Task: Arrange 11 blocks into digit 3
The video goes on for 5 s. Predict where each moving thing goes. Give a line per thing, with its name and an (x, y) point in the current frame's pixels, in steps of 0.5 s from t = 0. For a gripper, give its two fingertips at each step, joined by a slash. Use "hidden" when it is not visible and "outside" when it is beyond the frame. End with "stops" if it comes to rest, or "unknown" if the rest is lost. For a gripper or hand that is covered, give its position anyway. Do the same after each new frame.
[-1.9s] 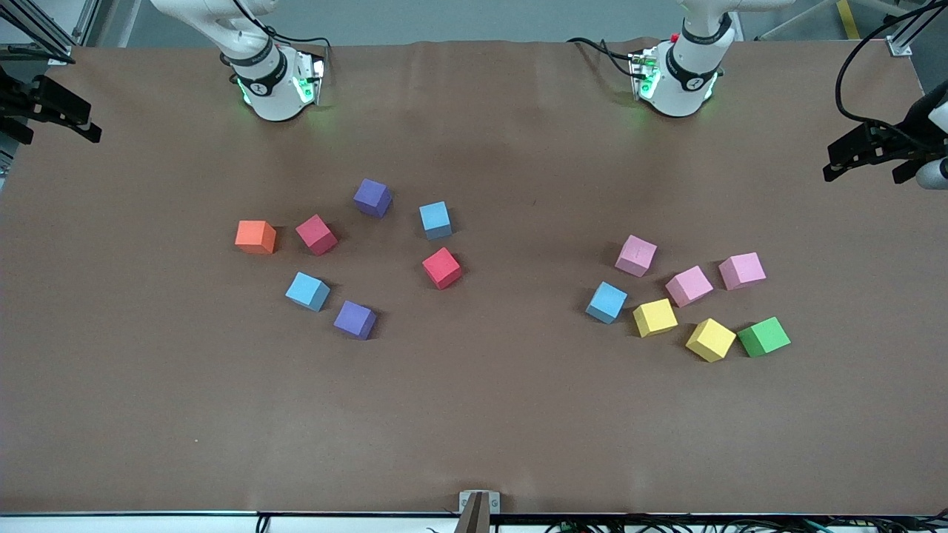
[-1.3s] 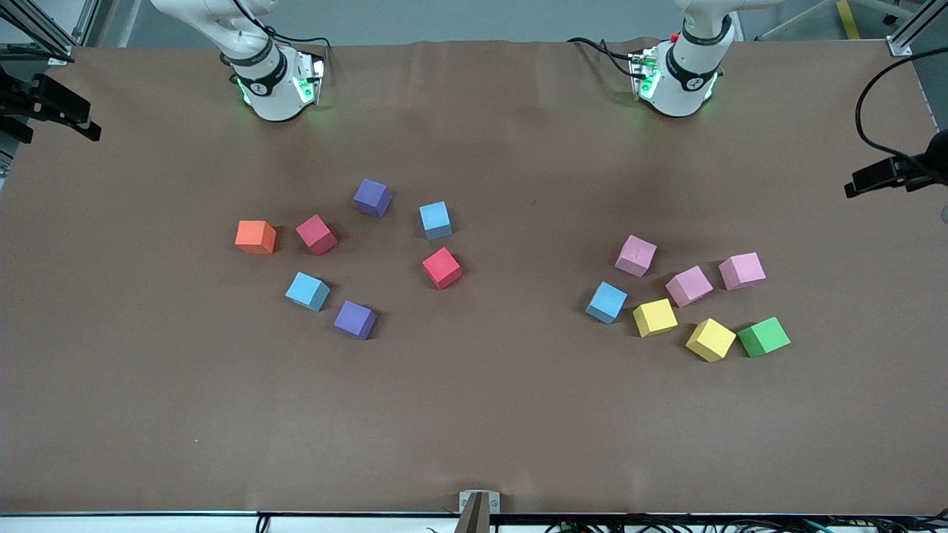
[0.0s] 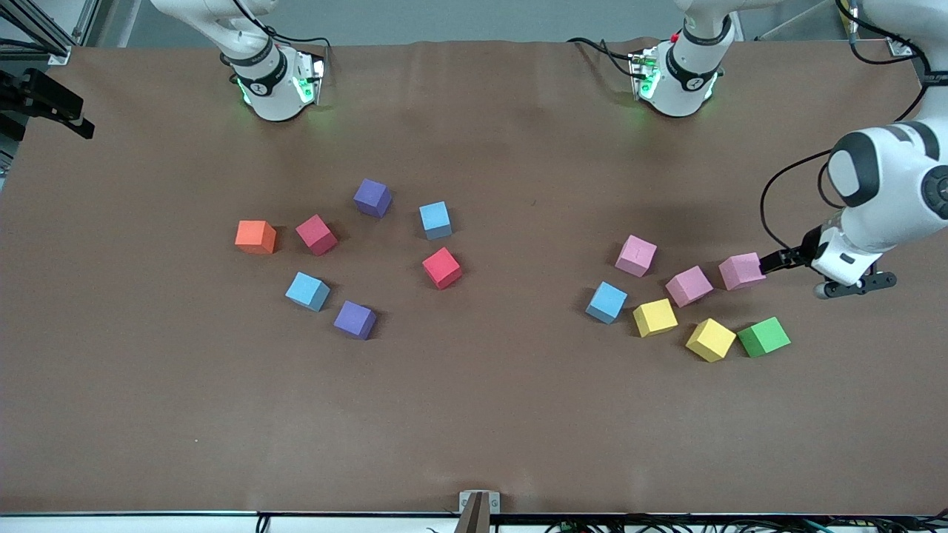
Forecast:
pink cube: (742, 271) (742, 271) (742, 271) (737, 267) (731, 263) (676, 245) (587, 218) (524, 206) (490, 201) (472, 199) (465, 206)
robot's left gripper: (766, 270)/(806, 263) (745, 280)/(782, 271) (736, 277)/(772, 267) (738, 278)/(760, 272) (728, 272)/(749, 268) (668, 247)/(690, 244) (578, 216)/(601, 214) (512, 203)/(534, 202) (478, 199)/(498, 199) (462, 198)/(482, 198) (454, 206)/(474, 205)
robot's right gripper: (26, 135)/(92, 133) (23, 135)/(90, 133) (17, 142)/(84, 141) (29, 176)/(91, 177) (58, 229)/(116, 233) (125, 228)/(171, 246) (227, 216)/(261, 249) (325, 205)/(343, 243) (368, 193)/(384, 228) (363, 198)/(377, 233) (361, 202)/(375, 236)

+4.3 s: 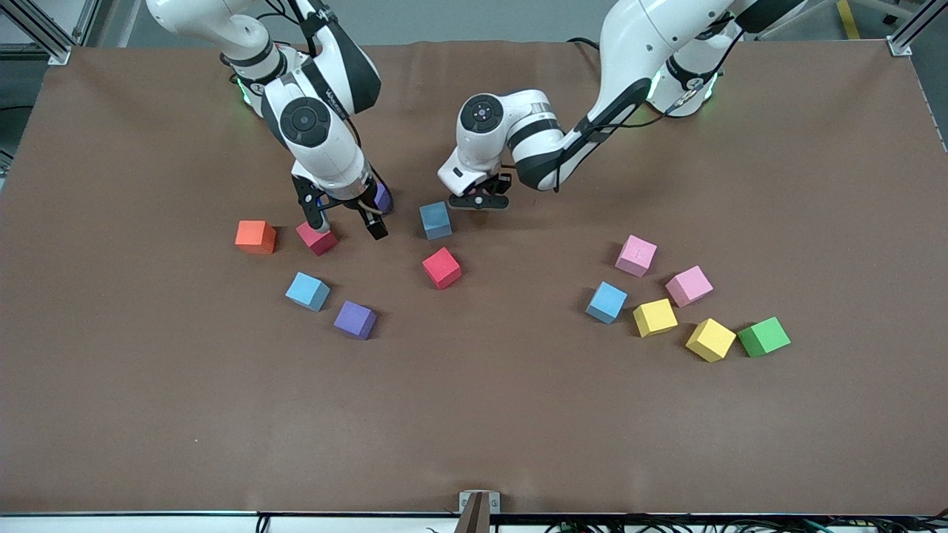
robot's left gripper: (468, 195)/(488, 196) (456, 202)/(476, 203) (452, 209)/(473, 209) (448, 213)/(476, 212) (446, 220)/(483, 219) (464, 241)/(503, 238) (527, 293)/(567, 283) (589, 320)/(621, 295) (608, 318)/(625, 283) stops
robot's right gripper: (365, 195)/(381, 230) (360, 200)/(374, 235) (362, 202)/(375, 237) (363, 203)/(377, 237) (379, 203)/(390, 237) (393, 209)/(400, 244) (415, 204)/(420, 238) (420, 200)/(425, 233) (424, 207)/(428, 235) (426, 211)/(429, 231) (427, 205)/(430, 225)

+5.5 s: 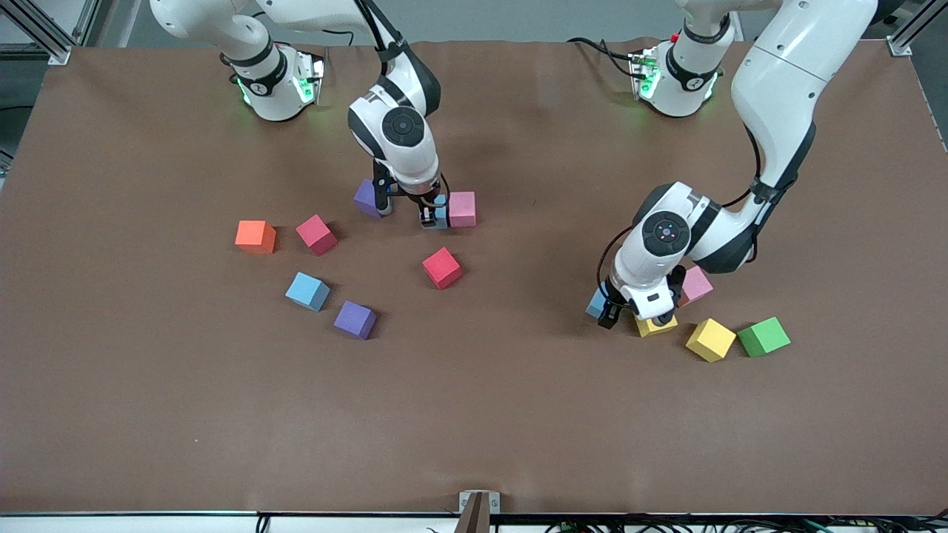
light blue cube: (606, 302) (605, 303) (589, 293) (560, 265) (531, 237) (508, 222) (495, 219) (491, 218) stops
robot's left gripper: (604, 321)/(615, 289) (605, 317)/(612, 296) (591, 309)/(594, 286) (565, 278)/(563, 256) (530, 245)/(528, 224) (511, 233)/(510, 211) (498, 232)/(497, 211) (493, 229)/(493, 208) (491, 227)/(491, 206) (489, 225)/(488, 204) (490, 227)/(488, 194)
robot's right gripper: (426, 198)/(429, 218) (427, 197)/(429, 217) (427, 197)/(429, 217) (428, 197)/(430, 217) (430, 197)/(432, 217) (431, 197)/(432, 217) (428, 187)/(430, 221) (416, 180)/(423, 215) (403, 213)/(425, 244) (410, 246)/(434, 275) (415, 253)/(440, 280)

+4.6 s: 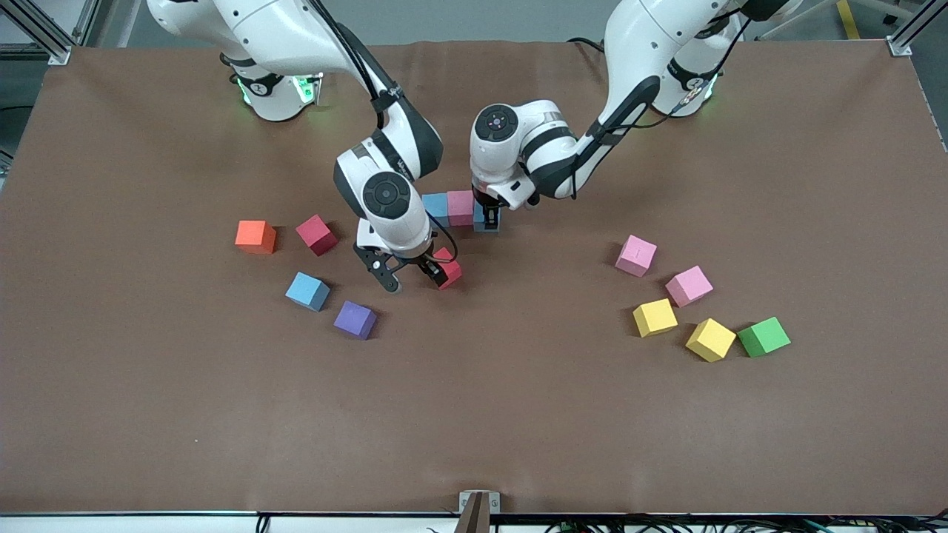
red cube: (441, 266) (441, 267) (441, 269) (440, 271) (432, 264) (430, 252) (432, 242) (434, 239) stops
robot's left gripper: (489, 225)/(488, 204) (490, 227)/(489, 194) (499, 225)/(496, 190) (548, 257)/(546, 218) (615, 263)/(621, 223) (643, 269)/(654, 234) (642, 264)/(656, 232) (634, 268)/(648, 237) (630, 269)/(643, 238) (629, 268)/(641, 242) (630, 266)/(638, 249)
robot's right gripper: (410, 247)/(435, 275) (416, 253)/(441, 281) (424, 253)/(448, 280) (431, 260)/(446, 275) (420, 257)/(441, 262) (418, 244)/(439, 244) (419, 243)/(440, 242) (421, 241)/(442, 239) stops

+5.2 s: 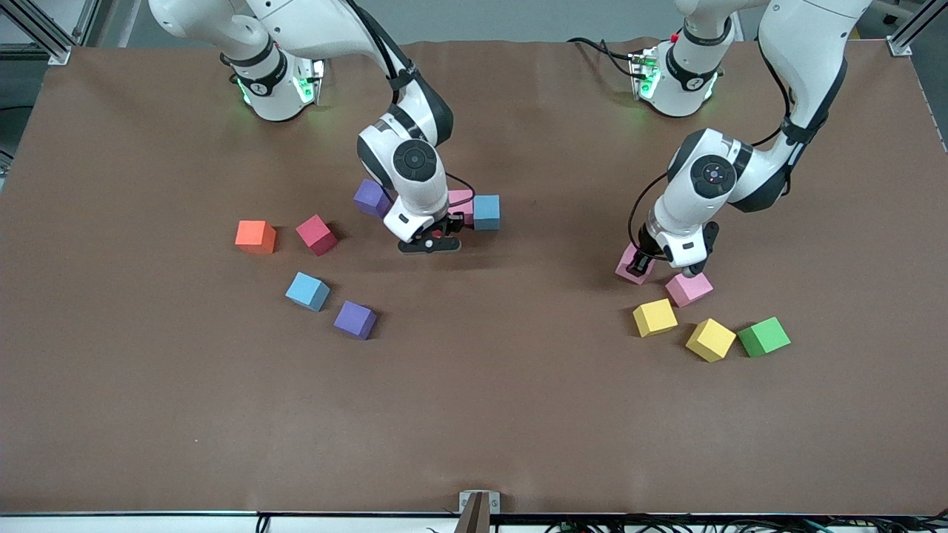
pink cube: (637, 262) (642, 269) (646, 268) (648, 272) (650, 275) stops
purple cube: (372, 197) (372, 197) (372, 197) (372, 197) (372, 197) (372, 197) (372, 197) (373, 198) (374, 199) (378, 204) (400, 231)
robot's left gripper: (631, 271)/(639, 253) (638, 278)/(646, 260) (642, 276)/(651, 258) (642, 282)/(650, 264) (647, 286)/(656, 267) stops
robot's right gripper: (423, 234)/(443, 232) (423, 232)/(444, 231) (423, 232)/(444, 231) (414, 232)/(451, 230) (397, 230)/(437, 231) (350, 198)/(389, 204) (340, 193)/(375, 202) (347, 193)/(380, 202) (360, 192)/(381, 198) (365, 194)/(385, 200) (382, 221)/(405, 223)

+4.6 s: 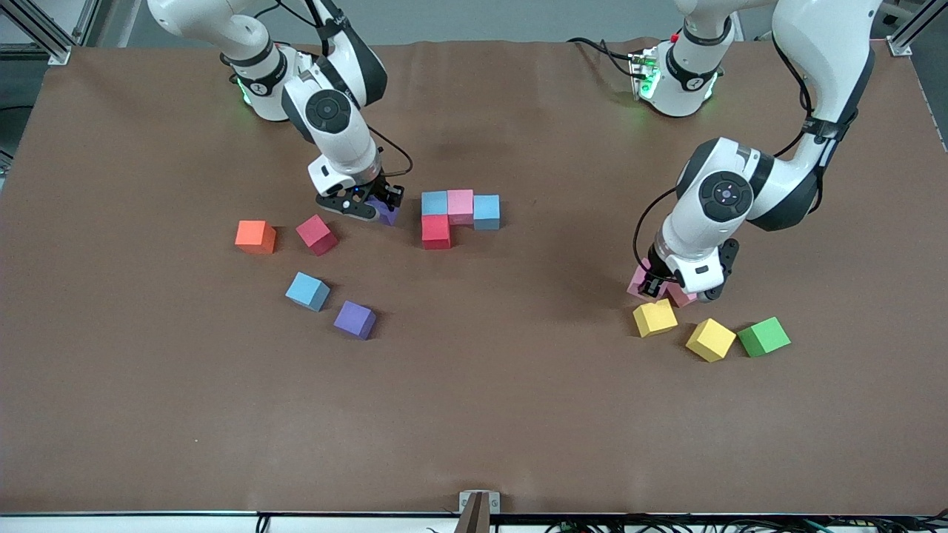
pink cube: (647, 280) (647, 280) (646, 280) (643, 280) (640, 281) (631, 281) (619, 280) (593, 284) (566, 288) (555, 289) (549, 287)
purple cube: (381, 207) (407, 239) (426, 268) (430, 268) (433, 265) stops
robot's left gripper: (644, 290)/(653, 271) (644, 291)/(652, 271) (643, 291)/(651, 272) (636, 291)/(645, 272) (636, 292)/(645, 273) (635, 292)/(644, 273) (624, 290)/(632, 270) (587, 298)/(590, 276) (564, 300)/(564, 279) (547, 296)/(547, 275) (541, 292)/(541, 272)
robot's right gripper: (368, 199)/(389, 204) (390, 231)/(414, 233) (414, 265)/(438, 265) (416, 265)/(439, 264) (418, 261)/(440, 260) stops

